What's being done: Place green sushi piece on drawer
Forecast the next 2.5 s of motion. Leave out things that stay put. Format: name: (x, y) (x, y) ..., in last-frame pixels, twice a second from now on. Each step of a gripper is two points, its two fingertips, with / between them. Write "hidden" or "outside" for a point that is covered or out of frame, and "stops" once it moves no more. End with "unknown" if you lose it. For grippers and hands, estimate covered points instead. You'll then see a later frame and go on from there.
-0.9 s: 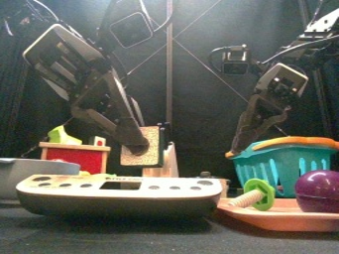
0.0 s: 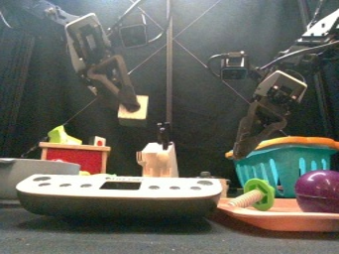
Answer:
green wooden sushi piece: (133, 111) (121, 117) (109, 123) (101, 131) (97, 138) (97, 142)
left gripper: (135, 109)/(138, 111) (123, 116)/(125, 116) (111, 123)/(113, 121) (103, 130)/(105, 128) (99, 137)/(102, 134) (99, 139)/(102, 137)
right gripper: (238, 160)/(234, 157) (238, 163)/(234, 161) (238, 167)/(233, 165) stops

